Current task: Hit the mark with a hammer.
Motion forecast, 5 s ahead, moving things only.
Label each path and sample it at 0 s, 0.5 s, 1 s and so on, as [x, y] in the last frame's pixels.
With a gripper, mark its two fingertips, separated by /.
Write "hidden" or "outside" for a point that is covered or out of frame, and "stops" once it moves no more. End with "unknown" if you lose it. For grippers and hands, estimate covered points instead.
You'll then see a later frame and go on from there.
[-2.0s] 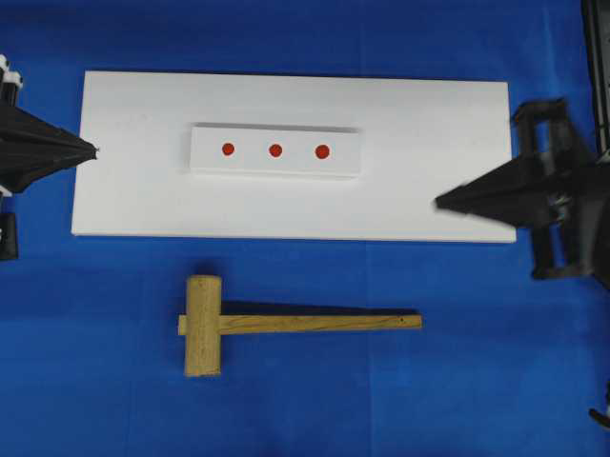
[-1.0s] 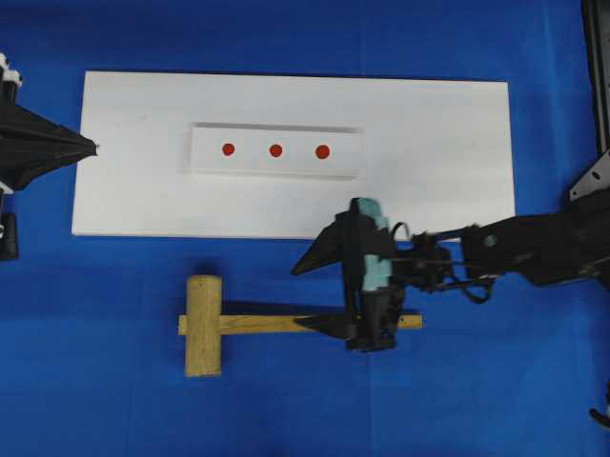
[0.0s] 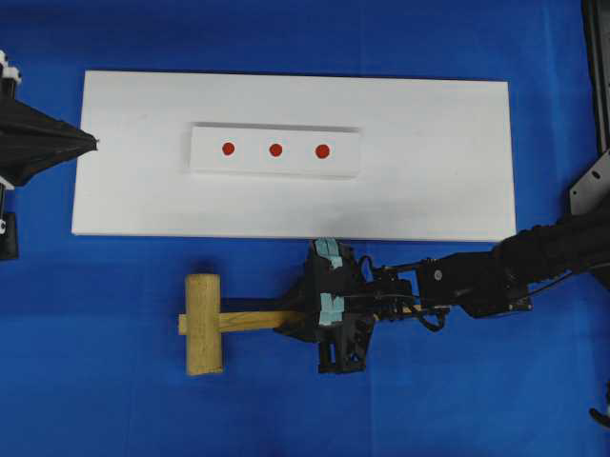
wooden hammer: [300, 320] [309, 307] [318, 294] [324, 245] [328, 171] [324, 140] [320, 129] stops
left gripper: [97, 140]/[97, 149] [97, 140]/[97, 149] [96, 141]/[96, 149] [97, 141]/[97, 150] [97, 142]/[97, 150] [97, 142]/[97, 150] [97, 142]/[97, 150] [100, 112]/[96, 148] [117, 94]/[114, 142] [184, 84]/[190, 136] [219, 86]/[225, 130]
right gripper: [275, 305]/[274, 329] [287, 293]/[286, 317] [298, 281]/[299, 306] [302, 232]/[303, 256] [302, 160]/[302, 182] [292, 125]/[296, 150] [284, 110]/[292, 137] stops

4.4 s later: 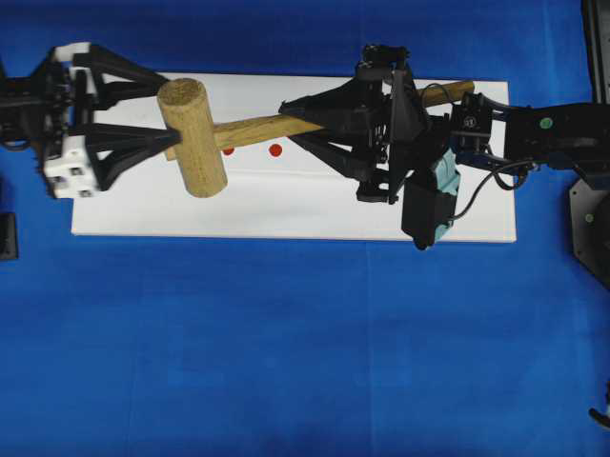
wooden hammer: [316, 129] [316, 129] [317, 128] [315, 130] [312, 136] [307, 149] [307, 150] [306, 150] [310, 148] [345, 143] [372, 140]
left gripper: [175, 84]/[181, 137] [218, 84]/[225, 131] [221, 97]/[225, 127] [218, 99]/[224, 130] [213, 106]/[218, 146] [214, 119]/[216, 161] [214, 119]/[216, 161] [214, 120]/[216, 162] [203, 115]/[205, 166] [153, 107]/[153, 170] [112, 108]/[112, 172]
right gripper: [279, 109]/[287, 136] [279, 109]/[287, 136] [280, 109]/[288, 136] [284, 105]/[286, 144] [298, 103]/[302, 162] [290, 112]/[292, 171] [276, 129]/[278, 184] [275, 138]/[275, 171] [281, 142]/[279, 159] [321, 135]/[318, 154] [351, 132]/[346, 152]

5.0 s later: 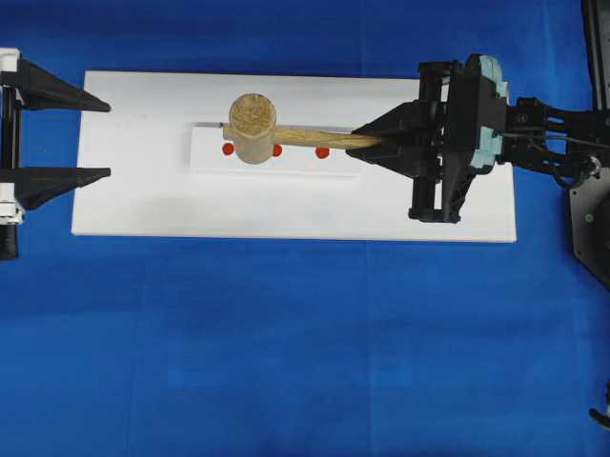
wooden hammer: [373, 140] [372, 119] [329, 116] [324, 143] [339, 136] [391, 121] [395, 128] [396, 136] [431, 133] [418, 160] [438, 141]
right gripper: [351, 132]/[346, 152] [349, 113]/[343, 132] [309, 108]/[302, 128] [304, 134]/[298, 152] [319, 128]/[313, 145] [373, 114]/[365, 134] [376, 120]/[369, 140] [377, 127]/[371, 146] [414, 124]/[405, 145] [405, 152]/[399, 169] [416, 134]/[409, 153]

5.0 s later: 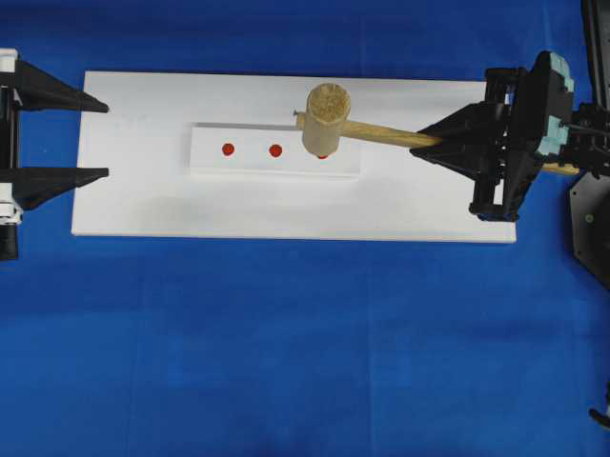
wooden hammer: [439, 140] [393, 147] [310, 160] [308, 160] [307, 159] [307, 158] [307, 156] [304, 156] [297, 155] [291, 162] [287, 174]
left gripper: [109, 109]/[109, 171] [110, 109]/[110, 171] [110, 108]/[111, 170] [150, 107]/[152, 168] [191, 105]/[195, 165] [218, 108]/[222, 159] [219, 114]/[223, 153] [214, 117]/[219, 150] [199, 122]/[209, 142] [194, 135]/[204, 146] [194, 152]/[202, 159]
right gripper: [417, 132]/[410, 151] [374, 139]/[367, 158] [293, 151]/[288, 170] [291, 151]/[286, 170] [290, 150]/[285, 170] [290, 149]/[285, 169] [289, 147]/[285, 168] [289, 146]/[287, 175] [291, 144]/[292, 192] [284, 144]/[287, 200] [271, 147]/[276, 201]

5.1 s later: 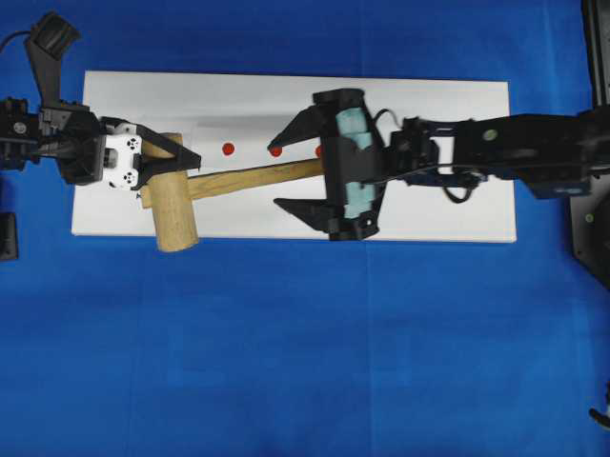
wooden hammer: [286, 177] [285, 176] [284, 176] [293, 177] [312, 190] [322, 222] [332, 254] [329, 279] [306, 292] [289, 306] [297, 314]
left gripper: [194, 156]/[201, 162] [194, 157]/[201, 163] [193, 155]/[200, 162] [178, 153]/[183, 160] [147, 148]/[152, 157] [125, 133]/[132, 150] [103, 118]/[113, 143] [89, 109]/[100, 137] [87, 107]/[97, 136] stops
right gripper: [268, 148]/[274, 201] [264, 160]/[270, 188] [263, 163]/[268, 185] [271, 164]/[276, 186] [291, 178]/[295, 200] [306, 209]/[310, 232] [321, 240]/[324, 263] [321, 265]/[322, 288] [296, 279]/[295, 302] [277, 294]/[274, 316] [284, 300]/[282, 325]

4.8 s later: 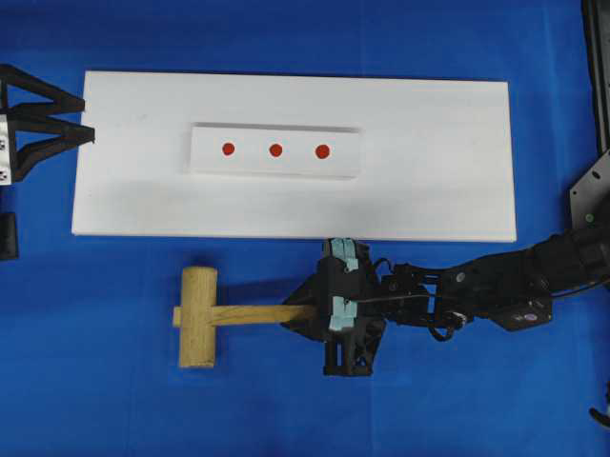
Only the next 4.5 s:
left gripper: [85, 105]/[95, 134] [85, 105]/[95, 134] [85, 105]/[95, 134] [85, 105]/[95, 135] [85, 105]/[94, 135] [79, 104]/[87, 142] [63, 108]/[70, 163] [43, 108]/[46, 171] [46, 114]/[48, 177] [49, 121]/[50, 183]
right gripper: [282, 303]/[280, 325] [285, 298]/[284, 325] [286, 291]/[286, 324] [290, 267]/[294, 308] [299, 196]/[301, 239] [346, 138]/[345, 183] [449, 116]/[449, 166] [483, 126]/[481, 171] [486, 129]/[483, 172] [488, 131]/[484, 173]

